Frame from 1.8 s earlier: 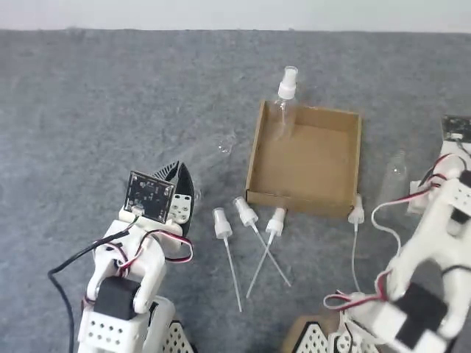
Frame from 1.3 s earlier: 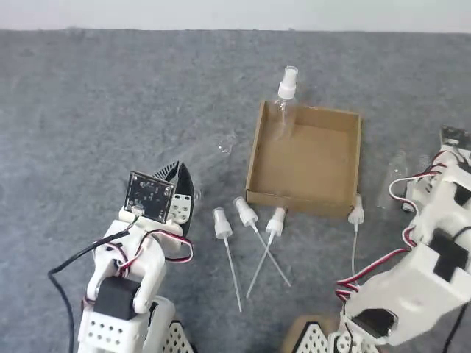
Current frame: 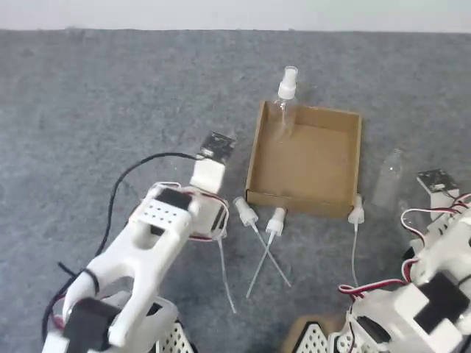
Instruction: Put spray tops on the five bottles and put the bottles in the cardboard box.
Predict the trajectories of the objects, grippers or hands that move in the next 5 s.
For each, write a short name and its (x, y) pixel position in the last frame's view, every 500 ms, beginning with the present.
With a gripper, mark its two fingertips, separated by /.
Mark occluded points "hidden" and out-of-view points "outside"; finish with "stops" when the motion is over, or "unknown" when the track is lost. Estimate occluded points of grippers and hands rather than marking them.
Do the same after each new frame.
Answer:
white spray top with tube: (223, 254) (209, 252) (200, 249) hidden hidden hidden hidden (161, 228) stops
left gripper: (202, 219)/(223, 227) (204, 223)/(220, 230) (208, 229)/(220, 238) (206, 227)/(217, 236) (203, 226)/(215, 234) (201, 224)/(212, 232) (190, 212)/(201, 218) (178, 200)/(190, 205) (174, 197)/(186, 201) stops
right gripper: (408, 252)/(433, 237) (408, 252)/(433, 237) (408, 252)/(433, 237) (410, 251)/(433, 237) (411, 251)/(434, 237) (413, 250)/(434, 237) (413, 250)/(434, 237) (413, 250)/(434, 237) (413, 240)/(434, 228) (414, 224)/(434, 213) (413, 227)/(433, 216)

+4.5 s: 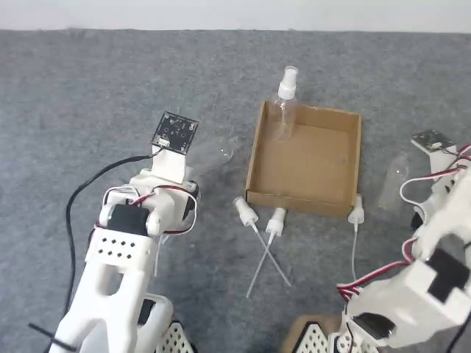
white spray top with tube: (163, 229) (163, 229) (146, 199) (130, 169) (118, 142) (126, 126) (149, 125) (168, 137) (186, 157) (191, 171) (192, 181)
clear plastic bottle: hidden hidden hidden hidden hidden hidden (186, 219) (189, 218) (193, 215) stops
left gripper: (174, 199)/(186, 203) (174, 199)/(186, 203) (149, 164)/(166, 166) (123, 128)/(145, 129) (100, 99)/(126, 97) (102, 83)/(128, 78) (125, 80)/(149, 78) (148, 97)/(171, 96) (172, 121)/(194, 123) (170, 131)/(194, 134) (157, 131)/(184, 133)
right gripper: (414, 224)/(434, 213) (413, 227)/(433, 216) (347, 219)/(367, 208) (281, 212)/(300, 199) (215, 213)/(236, 197) (173, 224)/(197, 203) (169, 227)/(194, 202) (172, 220)/(197, 194) (176, 211)/(202, 185) stops

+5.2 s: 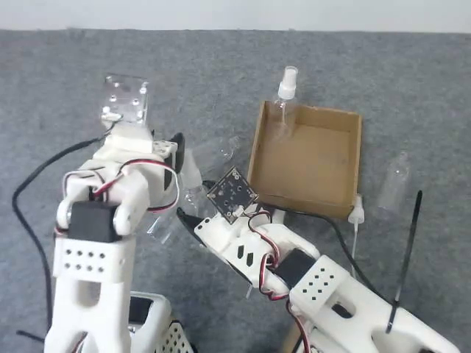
white spray top with tube: (193, 185) (194, 190) (194, 188) (208, 170) (217, 157) (225, 146) (234, 135) hidden hidden hidden hidden
clear plastic bottle: (194, 215) (194, 217) (194, 215) (207, 198) (214, 186) (221, 176) (228, 166) hidden hidden hidden hidden
left gripper: (152, 131)/(180, 133) (162, 142)/(191, 146) (128, 144)/(158, 146) (144, 163)/(174, 164) (159, 168)/(193, 175) (174, 170)/(213, 185) (189, 172)/(232, 194) (185, 170)/(219, 188) (177, 166)/(197, 177) (169, 163)/(176, 166) (167, 163)/(171, 164)
right gripper: (177, 209)/(203, 182) (178, 214)/(204, 187) (179, 210)/(205, 184) (192, 193)/(219, 173) (199, 179)/(229, 161) (204, 165)/(238, 149) (210, 151)/(247, 136) (241, 134)/(276, 124) (278, 116)/(311, 111) (316, 98)/(345, 98) (323, 100)/(351, 101)

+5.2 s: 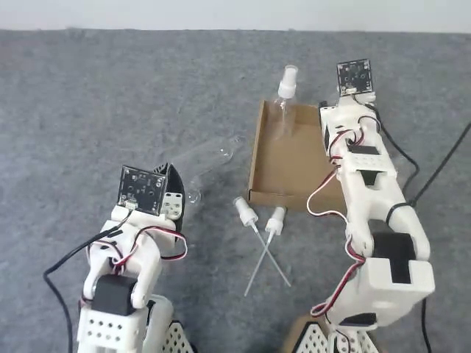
white spray top with tube: hidden hidden (353, 103) (350, 105) hidden (345, 108) stops
clear plastic bottle: (394, 182) (394, 182) (394, 182) (394, 182) (394, 182) hidden hidden (397, 184) (407, 190) (416, 196) (423, 207)
left gripper: (167, 163)/(171, 164) (167, 163)/(171, 164) (167, 163)/(171, 164) (167, 163)/(171, 164) (167, 163)/(171, 164) (167, 163)/(172, 164) (168, 164)/(172, 165) (173, 166)/(182, 170) (186, 173)/(206, 182) (200, 179)/(230, 195) (222, 201)/(247, 216)
right gripper: (322, 103)/(351, 104) (322, 103)/(351, 104) (322, 104)/(365, 102) (321, 97)/(369, 93) (327, 87)/(377, 83) (346, 106)/(394, 105) (373, 146)/(412, 152) (392, 179)/(425, 186) (398, 200)/(430, 203) (404, 221)/(435, 220) (410, 232)/(437, 229)

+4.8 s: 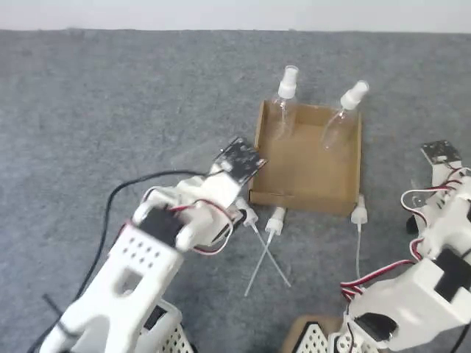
white spray top with tube: (260, 237) (260, 237) (256, 237) (229, 243) (202, 250) (198, 249) (194, 248) (190, 247) (184, 240) (180, 234) (178, 237)
clear plastic bottle: (422, 206) (425, 209) (425, 209) (425, 209) (425, 209) (424, 209) (424, 209) (423, 210) (425, 212) (431, 221) hidden
left gripper: (217, 199)/(245, 214) (228, 204)/(249, 218) (237, 210)/(249, 218) (220, 214)/(232, 221) (203, 219)/(215, 225) (203, 218)/(214, 224) (202, 217)/(214, 223) (201, 215)/(213, 221) (197, 208)/(209, 214) (191, 201)/(204, 206) (190, 204)/(202, 209)

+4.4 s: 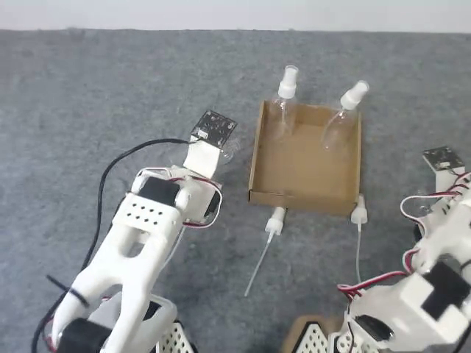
white spray top with tube: (180, 234) (179, 236) (177, 239) (176, 239) (174, 239) (174, 240) (174, 240) (172, 232) (170, 224) (146, 194) (111, 168)
clear plastic bottle: (431, 221) hidden hidden hidden hidden hidden hidden hidden hidden hidden (208, 188)
left gripper: (191, 200)/(204, 205) (190, 203)/(202, 208) (189, 206)/(201, 211) (187, 207)/(199, 212) (185, 206)/(197, 212) (183, 208)/(195, 213) (183, 208)/(194, 213) (179, 199)/(192, 204) (176, 190)/(189, 195) (146, 142)/(165, 144) (97, 118)/(122, 116)
right gripper: (417, 237)/(439, 231) (412, 230)/(434, 224) (407, 223)/(429, 217) (404, 222)/(426, 215) (402, 226)/(424, 217) (403, 227)/(425, 218) (403, 227)/(425, 218) (396, 205)/(419, 199) (390, 184)/(414, 181) (316, 179)/(341, 171) (225, 189)/(249, 174)

